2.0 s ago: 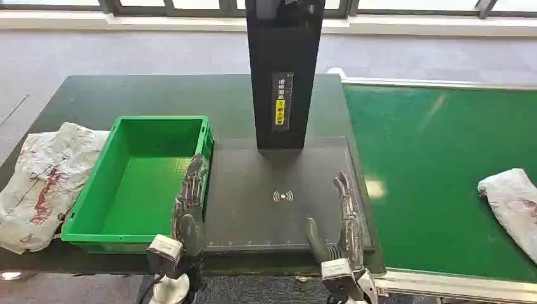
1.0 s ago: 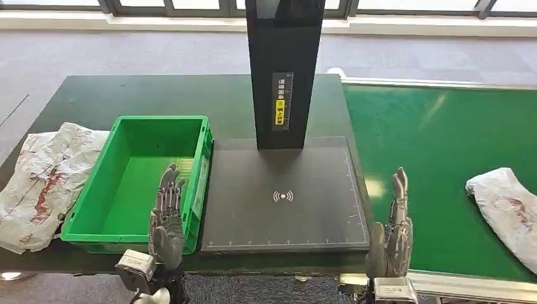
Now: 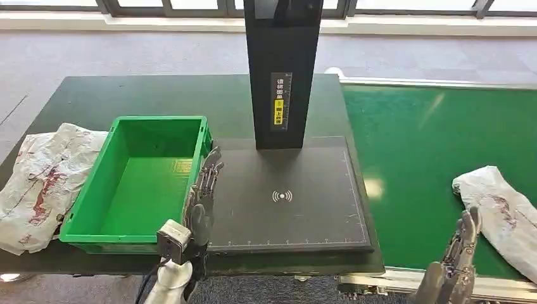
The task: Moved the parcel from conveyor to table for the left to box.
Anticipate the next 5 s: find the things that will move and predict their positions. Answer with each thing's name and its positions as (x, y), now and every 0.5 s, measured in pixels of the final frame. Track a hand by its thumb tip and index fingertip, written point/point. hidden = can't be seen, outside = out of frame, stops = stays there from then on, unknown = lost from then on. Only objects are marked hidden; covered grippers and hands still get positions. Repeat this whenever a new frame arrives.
white parcel with brown stain: (501, 216) (498, 217) (494, 217) (488, 217) (483, 217) (478, 219) (461, 208) (428, 180) (351, 170) (293, 177) (282, 187)
left robot hand: (199, 206)/(217, 148) (188, 213)/(206, 154) (179, 213)/(199, 154) (173, 210)/(180, 157) (176, 210)/(181, 157) (179, 211)/(182, 158) (177, 213)/(180, 160) (174, 218)/(175, 163) (175, 219)/(176, 164) (179, 219)/(181, 166) (182, 220)/(185, 168)
right robot hand: (435, 264)/(467, 212) (394, 224)/(440, 193) (431, 233)/(462, 204) (478, 259)/(502, 228) (479, 265)/(499, 237) (478, 264)/(494, 243) (466, 254)/(481, 238) (445, 237)/(458, 220) (386, 226)/(396, 207) (339, 224)/(345, 205) (325, 228)/(330, 210)

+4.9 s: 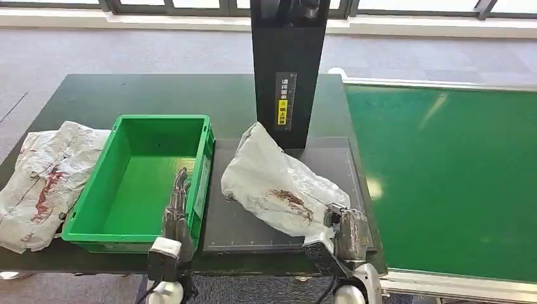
white parcel with brown stain: (281, 186) (285, 191) (277, 197) (290, 176) (332, 169) (325, 177) (306, 178) (258, 189) (232, 221) (239, 228) (254, 231)
left robot hand: (182, 220)/(185, 168) (183, 220)/(187, 170) (183, 220)/(188, 170) (183, 220)/(187, 170) (183, 220)/(186, 169) (181, 219)/(183, 167) (182, 219)/(184, 168) (186, 217)/(189, 169) (186, 217)/(191, 164) (212, 224)/(215, 169) (245, 234)/(252, 187)
right robot hand: (326, 228)/(331, 209) (323, 230)/(330, 213) (321, 229)/(324, 213) (317, 217)/(330, 199) (317, 203)/(344, 179) (314, 202)/(336, 177) (298, 202)/(317, 175) (261, 204)/(275, 174) (276, 199)/(282, 157) (282, 202)/(286, 156) (281, 204)/(285, 157)

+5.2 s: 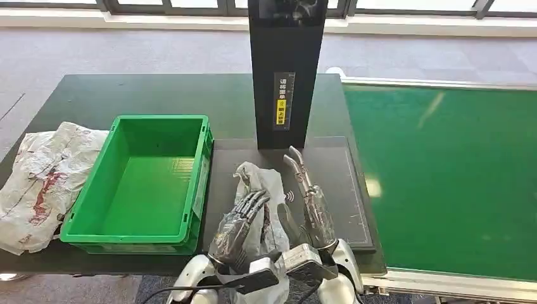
white parcel with brown stain: (260, 233) (261, 238) (258, 241) (254, 235) (242, 216) (227, 195) (189, 162) (134, 113) (99, 113) (62, 137) (80, 153)
crumpled white parcel with dark patches: hidden hidden hidden (535, 192) (533, 195) (531, 199) (529, 202) (526, 205) (524, 208) (521, 211) (518, 213)
left robot hand: (258, 238)/(268, 197) (268, 245)/(276, 211) (270, 248)/(273, 227) (266, 241)/(268, 226) (252, 227)/(248, 213) (235, 209)/(224, 195) (198, 166)/(181, 155) (142, 109)/(121, 101) (108, 106)/(89, 101) (65, 122)/(49, 125) (95, 133)/(69, 117)
right robot hand: (281, 205)/(284, 156) (283, 206)/(285, 156) (284, 209)/(288, 157) (288, 211)/(294, 158) (287, 213)/(297, 161) (285, 215)/(301, 162) stops

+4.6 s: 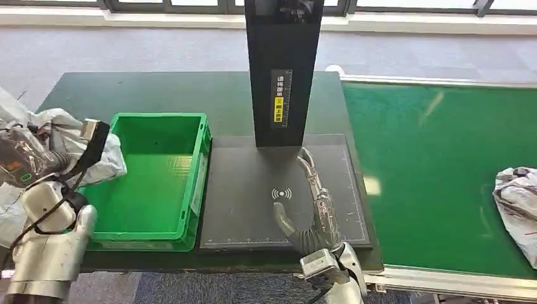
white parcel with brown stain: (55, 143) (86, 155) (117, 168) (119, 181) (122, 181) stops
crumpled white parcel with dark patches: (520, 212) (517, 213) (514, 215) (510, 216) (508, 217) (506, 218) (503, 218) stops
left robot hand: (55, 126)/(40, 131) (104, 134)/(76, 113) (154, 143)/(112, 96) (169, 169)/(134, 107) (128, 197)/(135, 139) (138, 217)/(164, 154) (164, 235)/(202, 163) (180, 246)/(225, 170) (181, 246)/(224, 171) (183, 242)/(225, 170) (189, 237)/(229, 168)
right robot hand: (277, 203)/(299, 157) (279, 203)/(302, 158) (281, 203)/(305, 159) (284, 202)/(307, 157) (299, 202)/(325, 160) (322, 200)/(351, 162) (346, 198)/(379, 164) (389, 203)/(422, 172) (453, 220)/(483, 193) (489, 238)/(521, 217) (495, 252)/(519, 237)

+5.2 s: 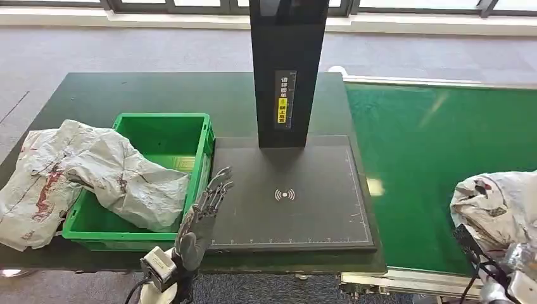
crumpled white parcel with dark patches: (502, 222) (493, 223) (468, 193) (427, 177) (308, 174) (284, 178) (300, 178) (299, 176) (293, 173) (287, 170) (282, 173)
left robot hand: (190, 235)/(230, 168) (196, 238)/(233, 173) (192, 245)/(228, 177) (192, 241)/(228, 172) (191, 230)/(230, 163) (192, 227)/(231, 161) (195, 227)/(233, 163) (200, 227)/(227, 160) (206, 227)/(218, 155) (212, 228)/(209, 151) (217, 225)/(203, 148)
right robot hand: (493, 256)/(514, 245) (480, 249)/(497, 236) (473, 224)/(489, 207) (443, 219)/(456, 201) (343, 213)/(354, 188) (319, 210)/(330, 188) (329, 213)/(341, 194) (326, 210)/(343, 181) (319, 204)/(341, 164) (312, 198)/(339, 146) (309, 197)/(334, 145)

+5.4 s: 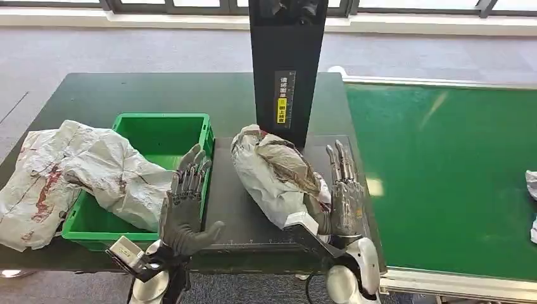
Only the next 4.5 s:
crumpled white parcel with dark patches: (279, 177) (279, 182) (282, 177) (283, 171) (284, 168) (279, 165) (269, 142) (182, 109) (134, 104) (157, 128)
white parcel with red print: (534, 206) (531, 207) (528, 208) (525, 209) (522, 209) (519, 209) (516, 209) (513, 209) (510, 209) (508, 210)
left robot hand: (222, 223)/(200, 146) (211, 228)/(211, 149) (260, 207)/(261, 151) (281, 191)/(284, 149) (277, 179)/(278, 149) (264, 168)/(262, 146) (225, 160)/(230, 130) (145, 132)/(134, 112) (113, 127)/(94, 110) (146, 148)/(134, 124)
right robot hand: (307, 197)/(329, 147) (309, 197)/(330, 155) (308, 196)/(326, 150) (308, 187)/(324, 152) (308, 185)/(324, 154) (306, 188)/(322, 156) (304, 191)/(320, 158) (302, 194)/(317, 160) stops

